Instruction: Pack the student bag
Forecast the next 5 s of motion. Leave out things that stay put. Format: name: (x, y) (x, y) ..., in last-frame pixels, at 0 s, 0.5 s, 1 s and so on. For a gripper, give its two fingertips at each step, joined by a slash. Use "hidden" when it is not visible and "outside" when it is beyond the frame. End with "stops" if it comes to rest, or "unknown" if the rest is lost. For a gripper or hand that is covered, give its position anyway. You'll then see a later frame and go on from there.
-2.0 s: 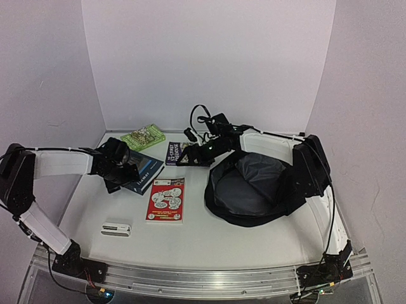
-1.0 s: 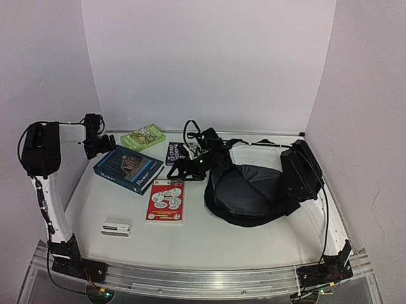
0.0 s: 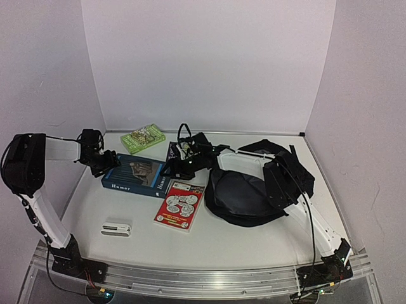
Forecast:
blue Humor book: (138, 175) (138, 176) (136, 179) (153, 161) (177, 163) (207, 179) (206, 179) (205, 173) (203, 151) (203, 144) (204, 143)
left gripper: (101, 175)/(120, 163) (101, 180)/(121, 168) (100, 182)/(117, 172) (113, 166)/(128, 156) (138, 168)/(152, 160) (171, 182)/(185, 177) (171, 182)/(185, 176) (168, 172)/(181, 164) (161, 164)/(168, 158) (167, 159)/(172, 152) (170, 156)/(175, 150)
right gripper: (161, 175)/(169, 161) (160, 175)/(168, 162) (162, 181)/(169, 166) (181, 160)/(189, 149) (207, 161)/(215, 150) (237, 177)/(244, 164) (233, 180)/(241, 170) (232, 171)/(239, 167) (236, 151)/(242, 152) (239, 147)/(244, 149) (241, 145)/(246, 148)

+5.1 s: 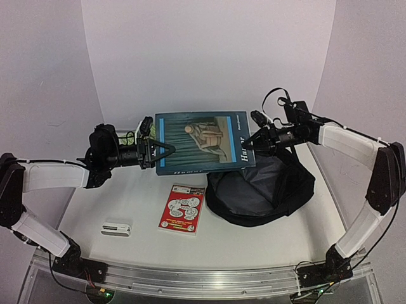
blue Humor book: (204, 143) (197, 155) (185, 162) (184, 163) (186, 167) (188, 171) (196, 179) (212, 180) (230, 176) (235, 176) (238, 176)
red book: (183, 209) (183, 209) (183, 209) (182, 209) (182, 208) (181, 208) (179, 208) (177, 208) (174, 209) stops
black backpack: (259, 184) (259, 184) (259, 184) (259, 183) (258, 181) (257, 179) (254, 179) (251, 179) (248, 179) stops
left gripper: (170, 156)/(175, 149) (167, 165)/(173, 160) (160, 172)/(164, 168) (158, 175)/(163, 170) (160, 178)/(165, 173) (161, 182)/(166, 177) (169, 187)/(174, 182) (187, 187)/(192, 182) (208, 182)/(214, 177) (212, 185)/(221, 179) (213, 189)/(225, 182)
right gripper: (242, 145)/(247, 148) (259, 132)/(266, 135) (258, 165)/(263, 168) (265, 166)/(270, 169) (263, 165)/(267, 168) (261, 164)/(265, 166) (257, 163)/(261, 165) (253, 162)/(257, 164) (250, 162)/(254, 163) stops

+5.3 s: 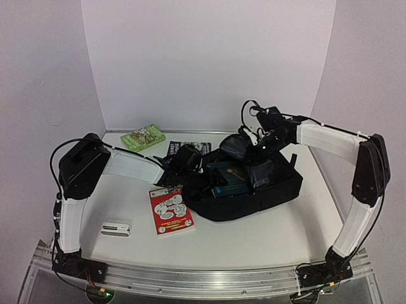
blue Humor book: (240, 177) (245, 176) (250, 175) (255, 175) (259, 176) (262, 177) stops
black backpack: (245, 179) (245, 180) (245, 180) (246, 181) (252, 181) (257, 182) stops
left gripper: (213, 192)/(227, 183) (217, 193)/(229, 187) (223, 192)/(232, 188) (226, 187)/(234, 183) (194, 175)/(206, 165) (161, 163)/(178, 148) (163, 155)/(180, 144) (165, 149)/(180, 142) (167, 152)/(176, 147) (159, 160)/(170, 154) (152, 168)/(164, 162)
right gripper: (247, 158)/(251, 160) (248, 159)/(251, 161) (248, 159)/(252, 161) (249, 160)/(253, 162) (252, 169)/(258, 171) (254, 179)/(263, 181) (251, 172)/(261, 165) (249, 168)/(260, 154) (247, 168)/(258, 154) (229, 157)/(238, 143) (210, 147)/(218, 133)

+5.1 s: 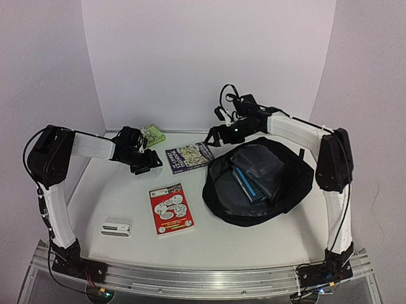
purple Treehouse book: (190, 158) (190, 158) (180, 160) (171, 162) (169, 163) (166, 168) (163, 171) (163, 171) (166, 167) (168, 169) (168, 176)
left gripper: (150, 170)/(162, 164) (147, 170)/(163, 162) (144, 174)/(156, 160) (143, 172)/(151, 160) (142, 166)/(148, 160) (139, 181)/(150, 171) (133, 181)/(147, 168) (136, 175)/(148, 165) (141, 166)/(150, 158) (142, 169)/(150, 161) (141, 187)/(150, 180)
right gripper: (205, 144)/(213, 130) (198, 149)/(203, 137) (189, 158)/(194, 147) (183, 163)/(189, 151) (182, 167)/(189, 155) (175, 175)/(183, 160) (172, 176)/(179, 160) (173, 176)/(180, 160) (176, 177)/(184, 161) (180, 175)/(187, 160) (181, 174)/(188, 159)

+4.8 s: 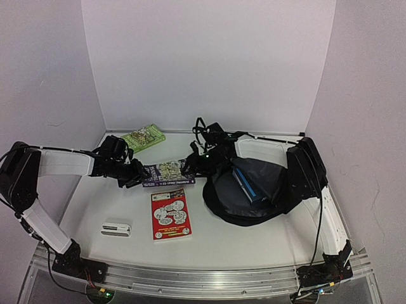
purple Treehouse book: (168, 174) (166, 181) (163, 190) (165, 189) (166, 185) (163, 176) (160, 166) (160, 165) (163, 166) (180, 168) (204, 170)
left gripper: (141, 183)/(150, 176) (140, 193)/(148, 184) (136, 203)/(147, 189) (138, 202)/(147, 189) (140, 194)/(149, 184) (138, 183)/(145, 175) (134, 177)/(141, 168) (134, 176)/(141, 167) (136, 177)/(144, 168) (154, 178)/(162, 169) (179, 179)/(187, 171)
right gripper: (181, 174)/(188, 159) (180, 179)/(187, 163) (180, 190)/(185, 174) (184, 190)/(188, 174) (182, 188)/(187, 174) (195, 186)/(201, 177) (230, 182)/(236, 185) (249, 182)/(254, 185) (252, 181)/(257, 182) (251, 175)/(255, 177) (249, 168)/(253, 170)

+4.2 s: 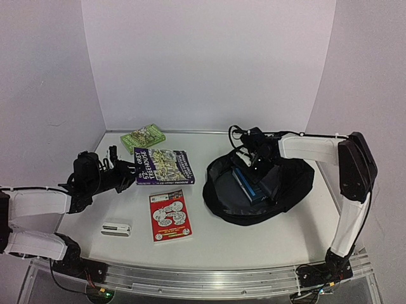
blue Humor book: (262, 177) (259, 178) (257, 179) (254, 179) (253, 179) (253, 179) (253, 179) (253, 179) (258, 177) stops
purple Treehouse book: (164, 167) (188, 169) (212, 171) (237, 173) (246, 175) (252, 175) (257, 175) (262, 175) (267, 175) hidden hidden
black backpack: (257, 182) (253, 182) (249, 182) (245, 182) (244, 182) (244, 182) (244, 182) (244, 182) (251, 182) (255, 182) (255, 182)
left gripper: (138, 177)/(145, 168) (163, 178)/(170, 170) (187, 179)/(195, 171) (212, 180)/(220, 173) (222, 182)/(228, 173) (229, 183)/(232, 173) (235, 183)/(235, 172) (241, 184)/(238, 171) (189, 167)/(203, 155) (129, 149)/(146, 132) (118, 145)/(136, 131)
right gripper: (253, 180)/(257, 182) (250, 173)/(254, 175) (248, 166)/(252, 168) (245, 159)/(249, 161) (244, 158)/(248, 160) (244, 158)/(248, 159) (244, 157)/(248, 159) (245, 157)/(249, 159) (255, 161)/(259, 163) (246, 168)/(254, 155) (245, 168)/(253, 153)

